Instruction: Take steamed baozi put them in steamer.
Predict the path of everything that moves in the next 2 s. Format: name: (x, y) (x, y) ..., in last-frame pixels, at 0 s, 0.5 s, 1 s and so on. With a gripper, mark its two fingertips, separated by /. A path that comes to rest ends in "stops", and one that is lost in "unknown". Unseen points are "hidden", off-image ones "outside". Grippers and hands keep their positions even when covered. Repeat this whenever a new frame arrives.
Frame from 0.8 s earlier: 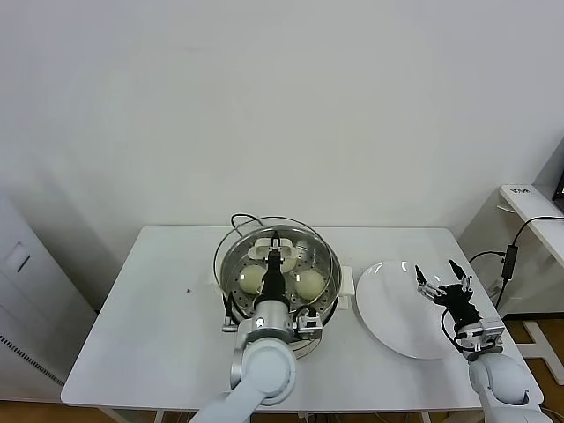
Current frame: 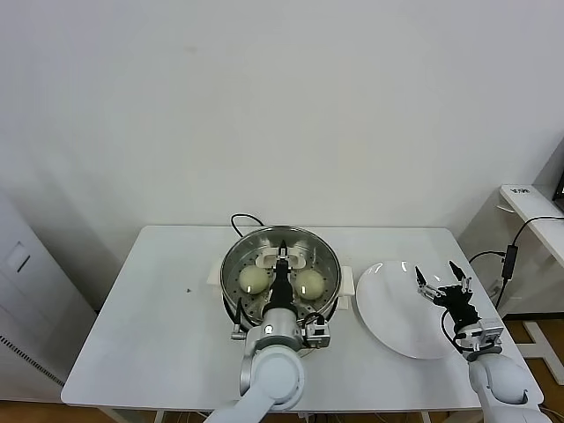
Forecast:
robot's left gripper: (281, 244)/(281, 245) (278, 246)/(278, 248) (271, 244)/(276, 263) (246, 235)/(274, 264) (183, 221)/(219, 232)

